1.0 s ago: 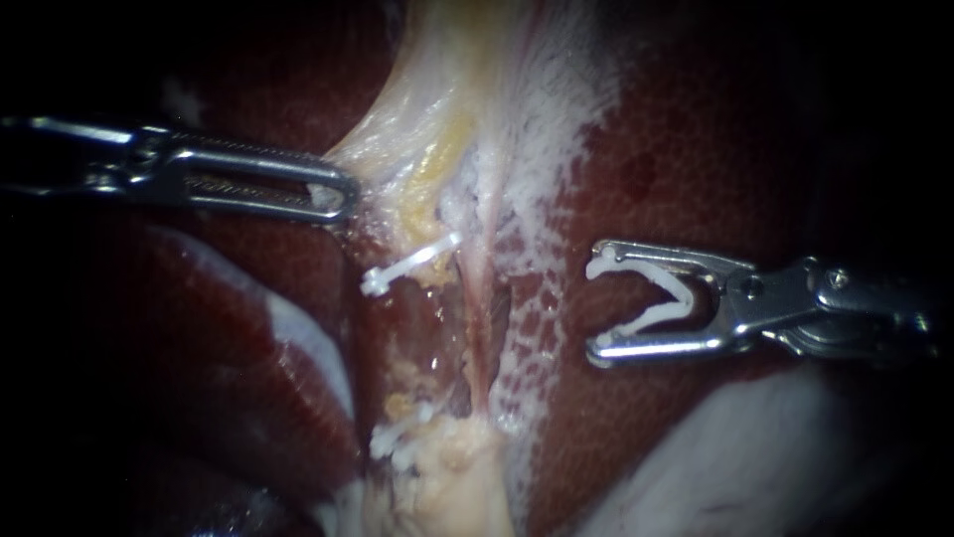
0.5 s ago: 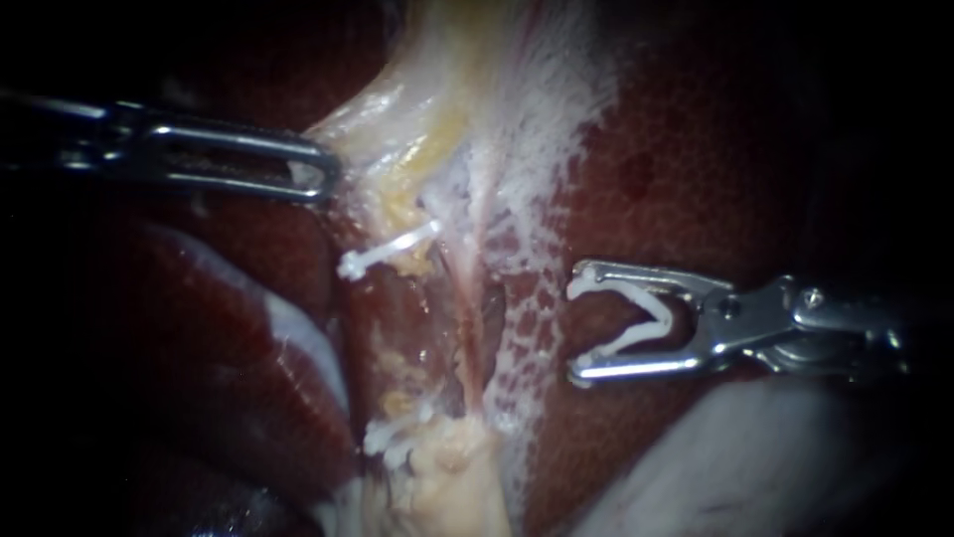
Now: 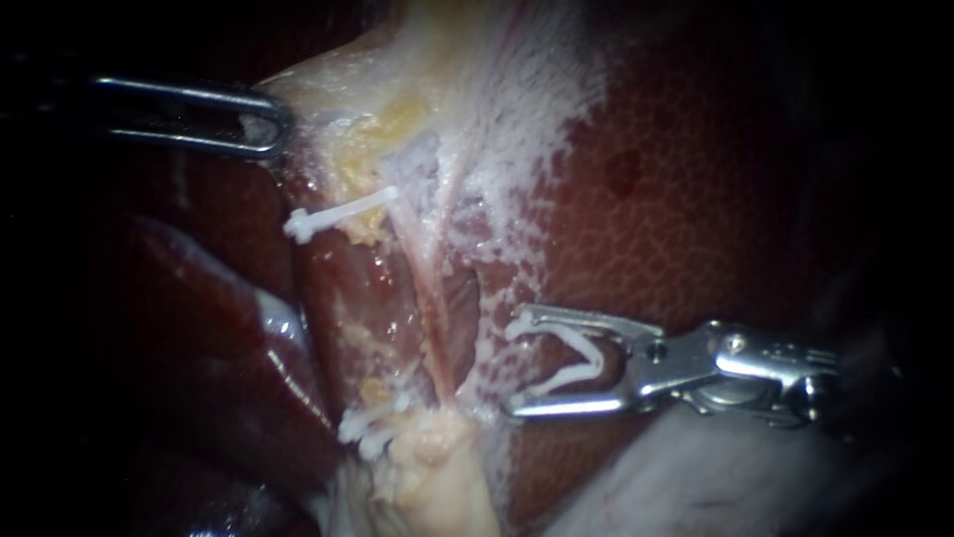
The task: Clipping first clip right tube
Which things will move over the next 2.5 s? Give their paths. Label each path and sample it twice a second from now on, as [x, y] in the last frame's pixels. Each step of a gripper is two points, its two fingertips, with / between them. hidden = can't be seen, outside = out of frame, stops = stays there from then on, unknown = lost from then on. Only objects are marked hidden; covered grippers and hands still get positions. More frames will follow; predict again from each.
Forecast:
white surgical clip: [559, 359] [483, 374] [462, 416] [465, 427] [466, 414] [467, 410]
right gripper: [519, 312]/[505, 407] [450, 331]/[428, 422] [437, 368]/[402, 465] [437, 382]/[404, 474] [429, 391]/[408, 440] [426, 397]/[411, 428]

